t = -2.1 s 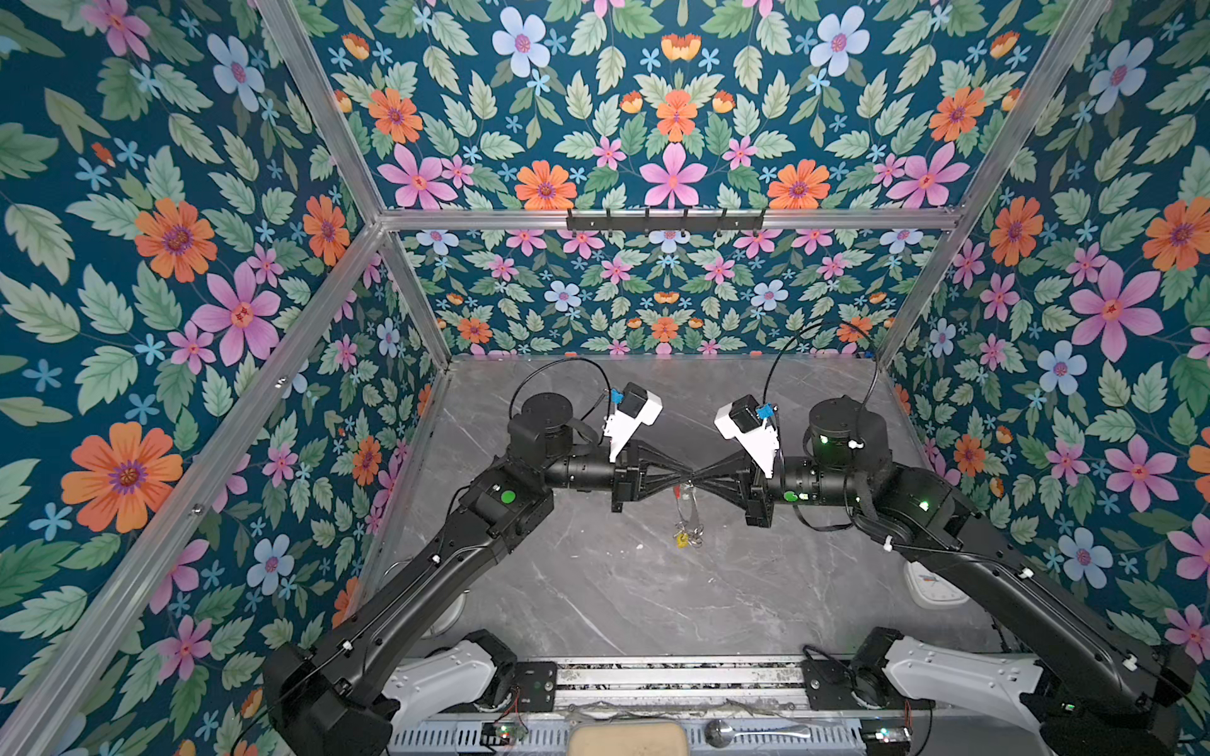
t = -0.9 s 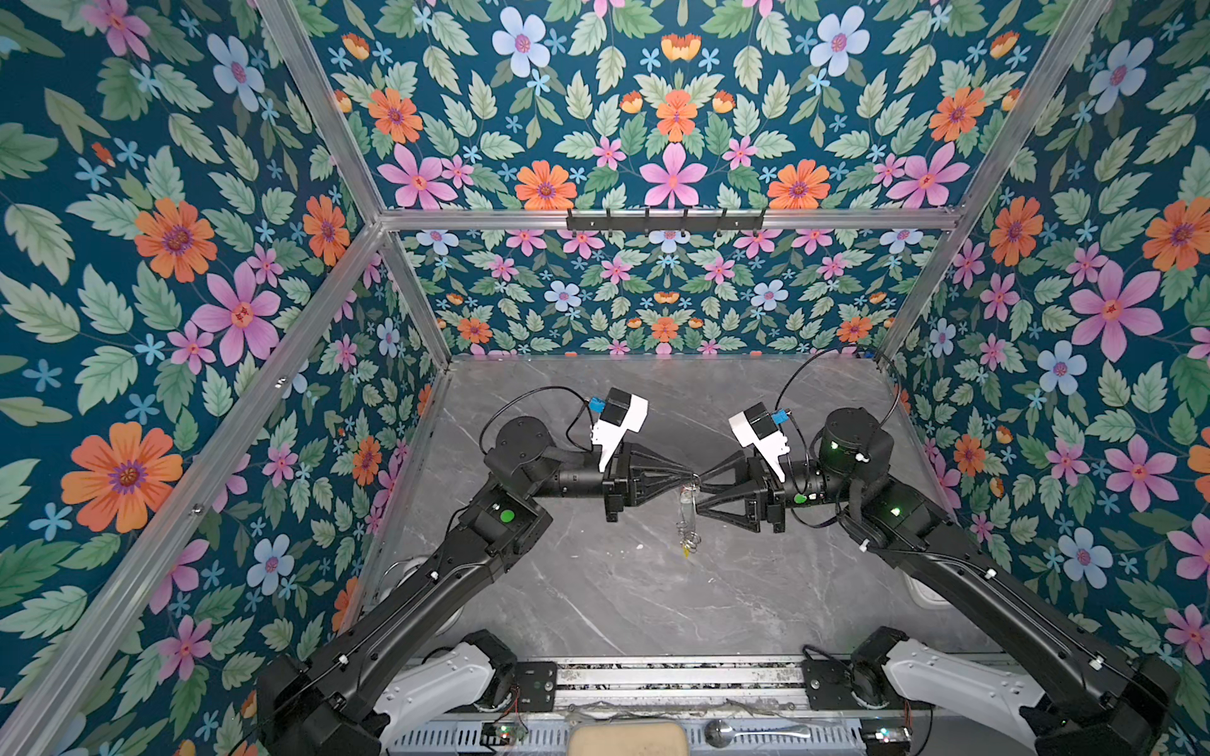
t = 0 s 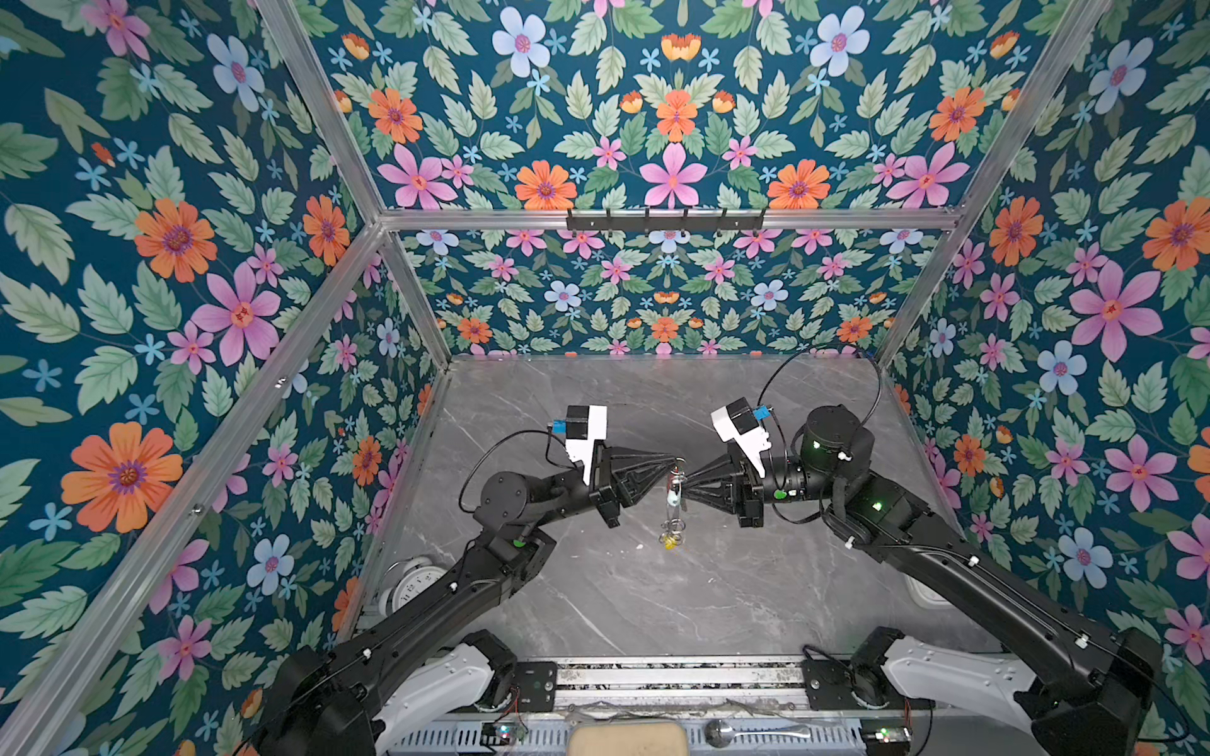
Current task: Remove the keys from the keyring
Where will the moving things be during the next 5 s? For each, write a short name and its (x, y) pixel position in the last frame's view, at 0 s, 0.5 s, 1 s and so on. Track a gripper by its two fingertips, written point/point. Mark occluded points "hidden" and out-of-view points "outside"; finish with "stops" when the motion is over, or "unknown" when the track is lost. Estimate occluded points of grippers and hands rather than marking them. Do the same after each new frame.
large metal keyring with red handle: (673, 499) (658, 498) (652, 497) (655, 502) (658, 478) (654, 497) (652, 500) (649, 490) (653, 476) stops
key with pale green tag: (673, 490) (659, 488) (653, 490) (670, 496) (710, 476) (721, 529) stops
key with yellow tag: (669, 542) (655, 534) (667, 527) (656, 556) (666, 506) (667, 552) (639, 547) (639, 523) (651, 503) (657, 534) (652, 530)
robot's left gripper: (674, 458)/(674, 458) (665, 454)/(665, 454) (662, 456)/(662, 456) (655, 453)/(655, 453) (651, 451)/(651, 451) (651, 458)/(651, 458) (651, 462)/(651, 462) (651, 460)/(651, 460) (652, 443)/(652, 443) stops
robot's right gripper: (676, 489)/(676, 488) (659, 485)/(658, 485) (650, 490)/(650, 489) (663, 496)/(663, 495) (713, 469)/(714, 468) (719, 522)/(719, 522) (719, 525)/(734, 527) (721, 474)/(742, 473) (687, 484)/(704, 462) (648, 497)/(670, 468) (653, 471)/(659, 464)

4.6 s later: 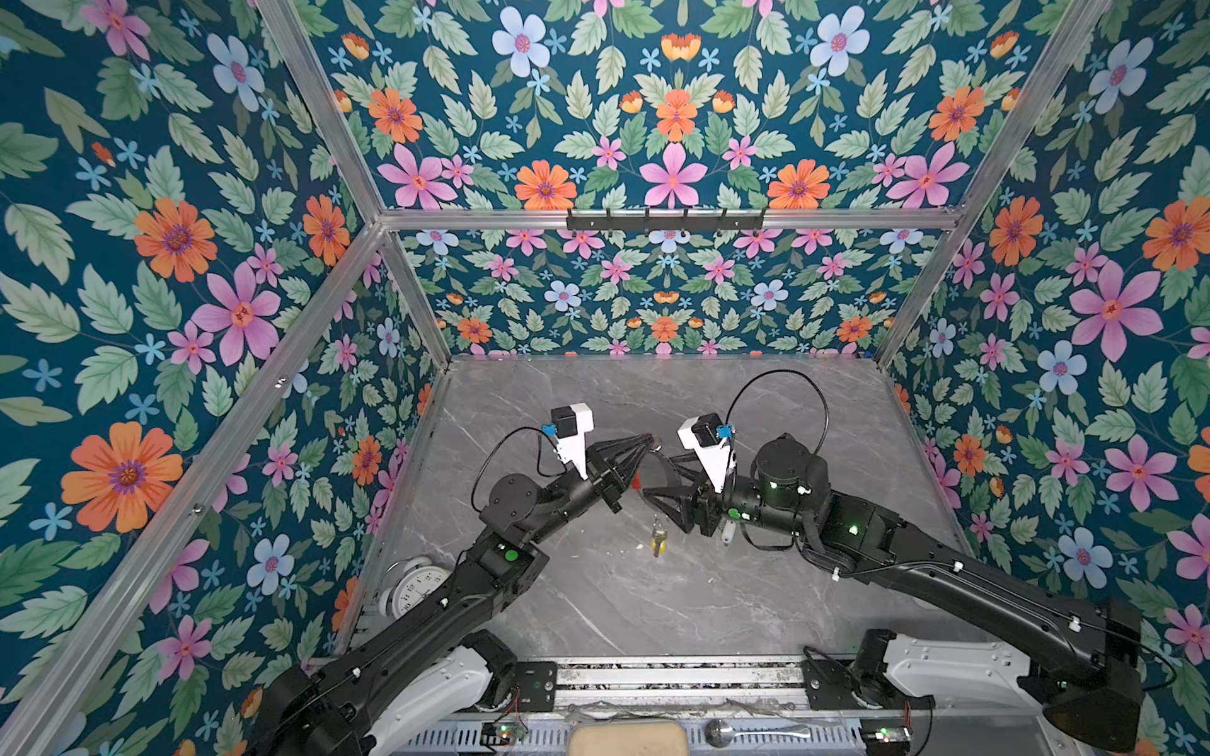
large metal keyring with red handle: (652, 491) (658, 482) (667, 476) (684, 484) (693, 480) (686, 450) (681, 432) (678, 427) (675, 422) stops
key with yellow tag: (658, 542) (650, 527) (650, 520) (669, 537) (682, 528) (680, 510) (678, 498) (677, 493) (676, 487) (675, 484) (685, 477)
robot's left gripper: (651, 438)/(651, 438) (654, 439)/(654, 439) (647, 437)/(658, 453) (659, 456)/(664, 469) (676, 473)/(676, 480) (677, 460)/(677, 461) (663, 422)/(664, 422) stops
robot's right gripper: (646, 490)/(667, 464) (656, 468)/(659, 464) (689, 454)/(689, 453) (709, 470)/(709, 469) (700, 456)/(700, 455) (707, 445)/(714, 431) (708, 472)/(721, 455) (686, 481)/(696, 468) (681, 472)/(687, 464) stops

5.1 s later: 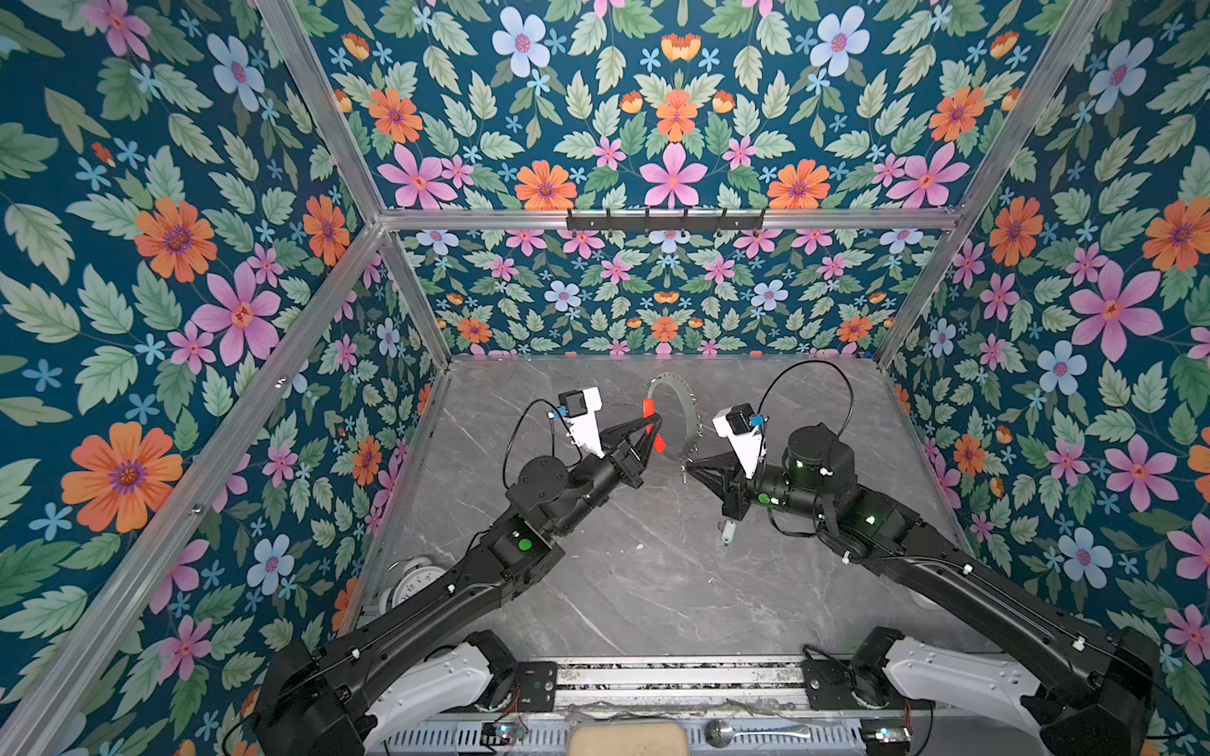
large metal keyring with red handle: (671, 418) (664, 423) (669, 451) (698, 480) (706, 518) (704, 516) (695, 512) (705, 512) (697, 491) (689, 493) (678, 508)
key with yellow tag: (686, 476) (690, 471) (697, 457) (705, 459) (717, 494) (706, 497) (701, 499) (705, 504) (700, 477) (690, 477) (688, 485)
robot's left gripper: (657, 417)/(659, 417) (655, 421)/(663, 422) (647, 456)/(664, 459) (666, 484)/(677, 496) (681, 466)/(686, 479) (695, 472)/(697, 483) (700, 476)/(700, 477) (700, 477)/(700, 477) (692, 456)/(692, 456) (687, 454)/(687, 455) (686, 464)/(686, 464)
robot's right gripper: (687, 468)/(688, 468) (692, 465)/(692, 464) (699, 445)/(699, 444) (715, 442)/(715, 442) (710, 481)/(710, 480) (704, 481)/(704, 481) (701, 481)/(701, 481) (706, 483)/(708, 470) (720, 463)/(727, 446) (716, 459)/(723, 443) (696, 467)/(695, 453)

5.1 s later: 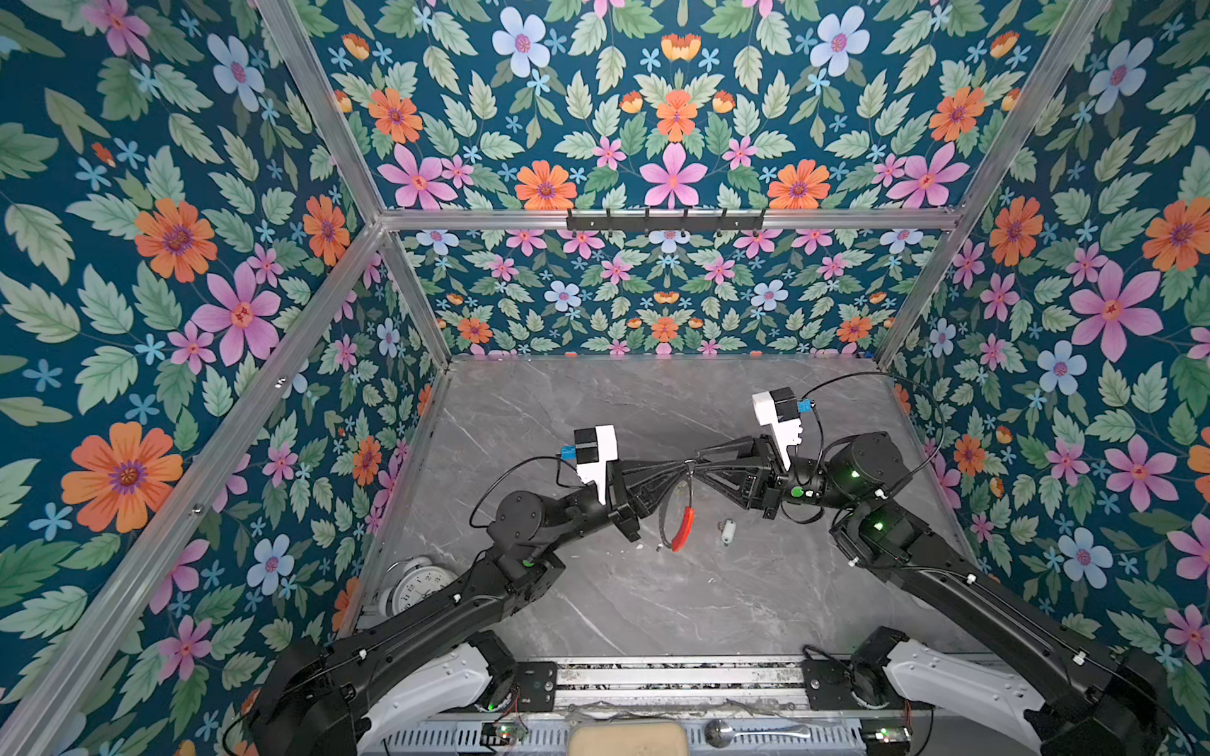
large metal keyring with red handle: (677, 510) (690, 511) (704, 512) (706, 513) (702, 516) (699, 517) (693, 512) (678, 494) stops
robot's left gripper: (686, 465)/(686, 465) (689, 467)/(689, 467) (685, 457)/(689, 472) (696, 475)/(697, 489) (703, 484)/(703, 489) (708, 488)/(708, 489) (686, 468)/(687, 468) (677, 451)/(677, 451) stops
robot's right gripper: (695, 468)/(694, 456) (696, 467)/(696, 467) (708, 473)/(708, 472) (711, 479)/(711, 478) (710, 482)/(710, 481) (708, 482)/(708, 482) (720, 474)/(728, 452) (713, 468)/(722, 448) (701, 473)/(708, 451) (687, 483)/(690, 464) (688, 483)/(689, 475)

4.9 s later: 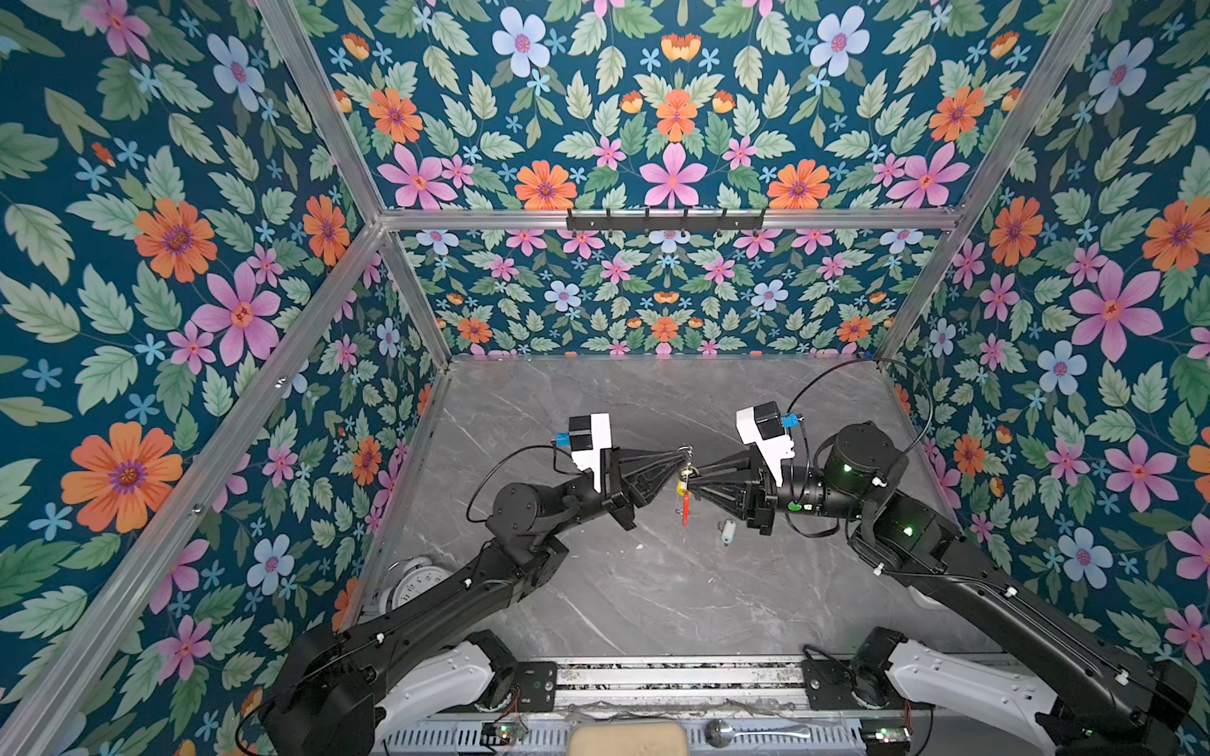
large metal keyring with red handle: (684, 493) (683, 493) (683, 495) (690, 496) (686, 489) (689, 500) (686, 535) (686, 533) (688, 529) stops
key with yellow tag: (683, 484) (679, 484) (680, 485) (688, 490) (697, 495) (704, 492) (709, 490) (709, 499) (708, 494) (703, 498) (693, 506)
robot's left gripper: (684, 455)/(684, 455) (685, 455)/(685, 456) (686, 456)/(686, 456) (682, 461)/(682, 461) (685, 471)/(685, 471) (688, 475)/(688, 475) (689, 485)/(689, 485) stops

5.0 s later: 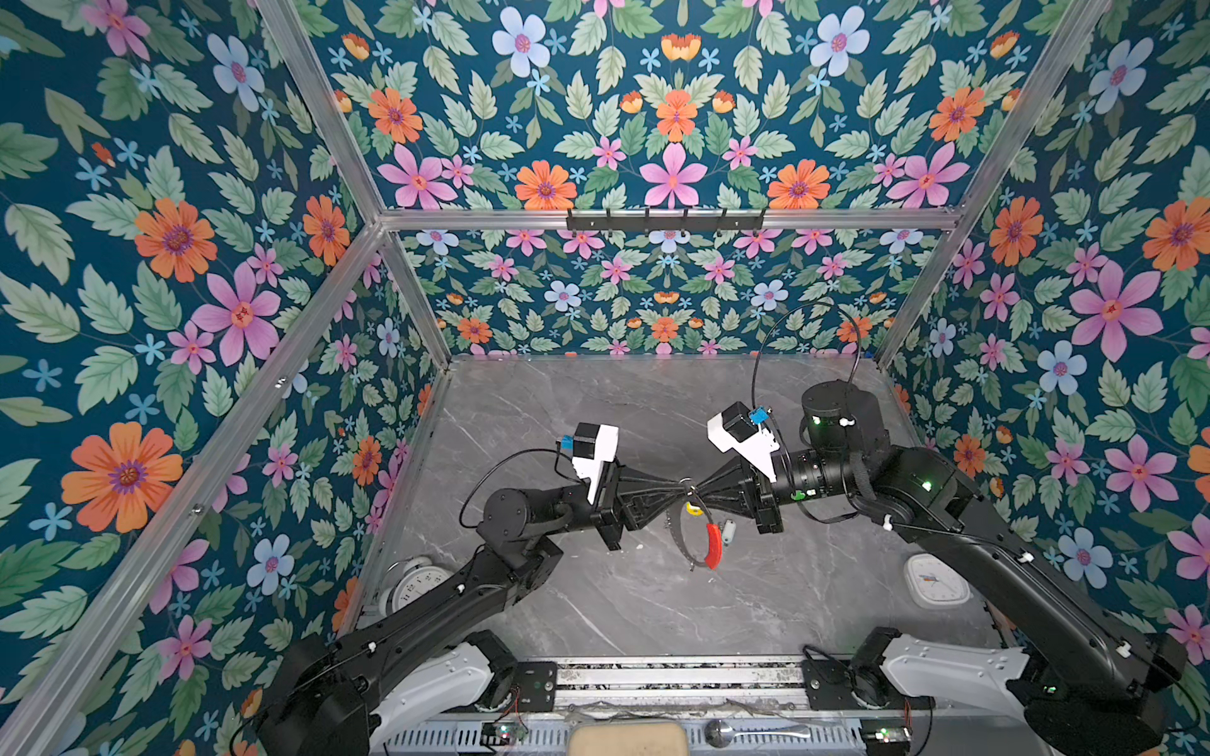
large metal keyring with red handle: (698, 531) (659, 518) (682, 518) (680, 513) (676, 509) (682, 511) (695, 513) (713, 522) (711, 520) (709, 516) (698, 524)
key with yellow tag: (692, 507) (677, 498) (686, 482) (684, 483) (681, 486) (684, 488) (689, 490) (707, 499) (709, 501) (707, 499) (700, 505)
robot's left gripper: (686, 491)/(686, 491) (678, 474)/(678, 474) (676, 472)/(676, 472) (682, 467)/(682, 467) (681, 468)/(681, 468) (680, 468)/(680, 468) (679, 455)/(680, 473) (705, 459)/(705, 475) (709, 479)/(710, 485) stops
robot's right gripper: (690, 496)/(690, 495) (674, 493)/(675, 492) (687, 505)/(691, 486) (712, 476)/(720, 444) (690, 471)/(692, 454) (687, 469)/(687, 466) (700, 471)/(700, 470) (715, 483)/(715, 483) (716, 481)/(716, 481) (713, 475)/(714, 475) (726, 486)/(733, 462)

